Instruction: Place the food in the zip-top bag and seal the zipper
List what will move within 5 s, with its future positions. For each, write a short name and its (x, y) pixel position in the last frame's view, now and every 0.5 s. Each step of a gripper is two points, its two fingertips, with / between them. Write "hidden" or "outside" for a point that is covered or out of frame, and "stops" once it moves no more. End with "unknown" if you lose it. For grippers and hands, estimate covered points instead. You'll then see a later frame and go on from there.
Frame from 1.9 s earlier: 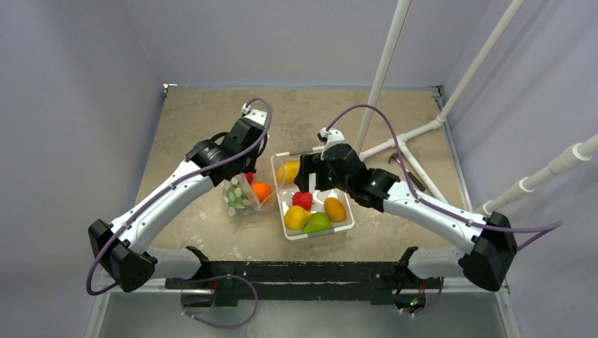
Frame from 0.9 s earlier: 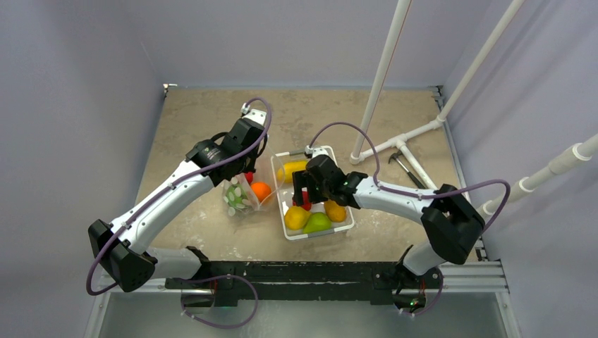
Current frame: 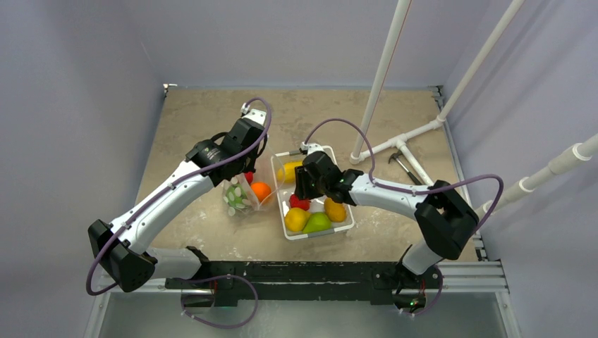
red apple: (300, 202) (300, 202) (300, 202) (300, 202) (300, 202) (299, 202) (298, 191) (289, 165) (274, 161) (268, 177) (268, 189)
robot's right gripper: (296, 193)/(305, 191) (297, 179)/(303, 177) (291, 168)/(311, 164) (290, 190)/(313, 183) (290, 201)/(312, 193) (294, 203)/(307, 197) (293, 191)/(307, 185) (284, 160)/(299, 155) (267, 159)/(281, 153) (255, 163)/(277, 153) (263, 158)/(287, 148)

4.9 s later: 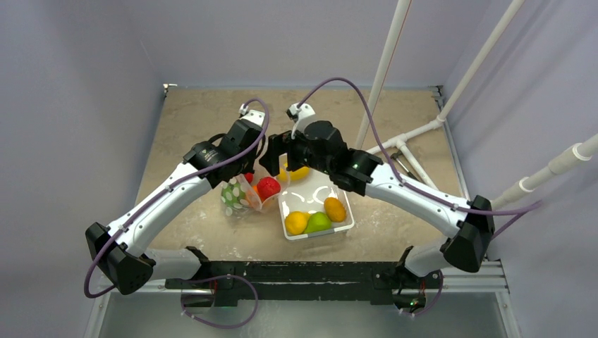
yellow lemon: (297, 222) (297, 222) (297, 222) (297, 222) (297, 222) (297, 222) (299, 222) (304, 220) (302, 198) (291, 170) (271, 165)
robot's right gripper: (261, 160)/(285, 149) (279, 168)/(304, 159) (293, 198)/(316, 190) (292, 211)/(312, 202) (290, 215)/(310, 206) (290, 219)/(308, 209) (289, 220)/(303, 212) (295, 214)/(306, 208) (296, 194)/(308, 190) (285, 163)/(298, 159) (263, 155)/(275, 150)

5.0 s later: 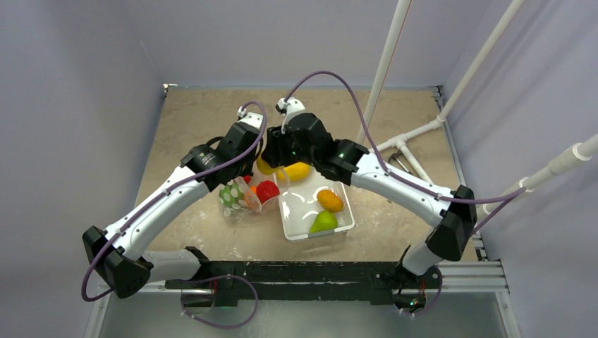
red apple: (267, 191) (267, 192) (266, 194) (265, 194) (265, 194) (265, 194) (263, 189) (253, 187) (245, 188) stops
yellow lemon: (269, 164) (264, 177) (256, 177) (251, 177) (251, 177) (251, 177) (249, 175) (247, 168) (248, 167) (251, 171) (253, 172)
round orange: (249, 196) (249, 197) (248, 198) (247, 199) (247, 199) (247, 199) (248, 194) (256, 185) (261, 179) (265, 182) (269, 184)
robot's left gripper: (244, 163)/(244, 163) (244, 163)/(244, 163) (244, 163)/(244, 163) (244, 163)/(244, 163) (244, 162)/(244, 162) (244, 162)/(244, 162) (240, 163)/(240, 163) (233, 163)/(233, 163) (234, 177)/(234, 177) (228, 153)/(228, 153) (232, 171)/(232, 171)
robot's right gripper: (263, 154)/(276, 150) (252, 158)/(268, 152) (255, 160)/(275, 152) (272, 161)/(294, 155) (278, 183)/(297, 178) (273, 184)/(288, 181) (274, 174)/(274, 174) (260, 143)/(260, 143) (261, 166)/(261, 166) (260, 139)/(260, 139) (265, 167)/(265, 167)

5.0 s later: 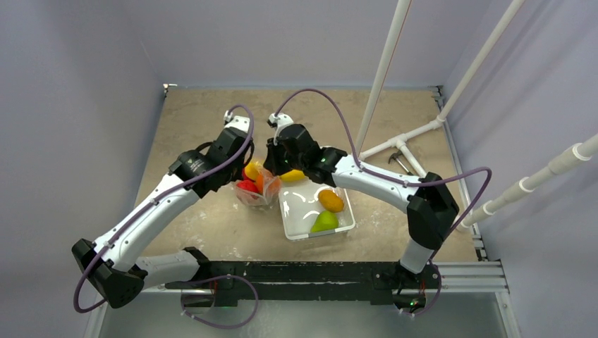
green pear: (324, 222) (324, 222) (324, 222) (324, 222) (324, 222) (324, 222) (324, 222) (323, 222) (321, 222) (316, 212) (308, 180)
round orange: (269, 184) (265, 189) (263, 192) stops
robot's left gripper: (232, 167)/(232, 167) (232, 165)/(232, 165) (234, 165)/(234, 165) (235, 164)/(235, 164) (238, 162)/(238, 162) (242, 162)/(242, 162) stops
robot's right gripper: (264, 165)/(264, 165) (260, 158)/(260, 158) (259, 158)/(272, 153) (277, 150)/(300, 145) (293, 182)/(318, 176) (308, 199)/(335, 198) (311, 212)/(338, 211) (312, 224)/(339, 221) (310, 219)/(329, 217) (310, 208)/(326, 207) (305, 171)/(322, 171)

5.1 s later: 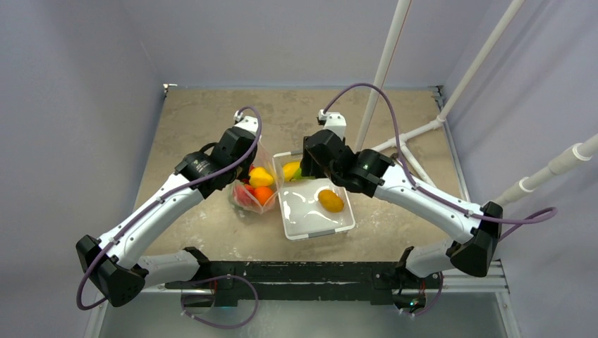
green pear: (306, 171) (294, 148) (281, 158) (271, 172) (268, 186) stops
robot's right gripper: (304, 163)/(322, 162) (290, 138)/(309, 134) (272, 148)/(288, 139) (263, 164)/(278, 152) (254, 169)/(277, 150) (268, 164)/(294, 149) (284, 180)/(311, 170) (299, 195)/(324, 189) (306, 196)/(331, 191) (312, 199)/(336, 194) (319, 200)/(332, 197)

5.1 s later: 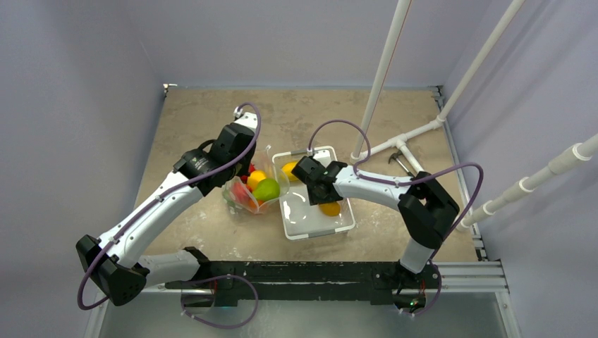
green pear: (267, 190) (267, 190) (267, 190) (267, 191) (266, 191) (266, 189) (265, 189) (265, 189) (264, 187) (260, 181) (258, 172)
orange-brown oval potato: (328, 205) (319, 186) (298, 160) (278, 160) (268, 176) (258, 196) (256, 202) (256, 202) (257, 202) (259, 199) (258, 194)
round orange: (259, 202) (259, 202) (259, 202) (259, 202) (258, 202) hidden hidden hidden hidden (270, 194) (278, 188)
small red fruit: (248, 174) (248, 174) (248, 174) (248, 174) (248, 174) (248, 174) (248, 174) (248, 174) (248, 173) (251, 169) (254, 163)
robot's left gripper: (242, 161)/(242, 161) (243, 162)/(243, 162) (244, 163)/(244, 163) (244, 164)/(244, 164) (244, 164)/(244, 164) (242, 164)/(242, 164) (243, 164)/(243, 164) (244, 164)/(244, 164) (244, 164)/(244, 164) (236, 166)/(236, 166) (227, 171)/(227, 171)
robot's right gripper: (318, 200)/(333, 197) (308, 177)/(323, 176) (286, 146)/(301, 144) (259, 157)/(273, 152) (251, 163)/(269, 156) (248, 166)/(273, 157) (260, 167)/(285, 159) (272, 186)/(294, 181) (276, 187)/(284, 185) (271, 170)/(271, 170) (267, 161)/(267, 161)

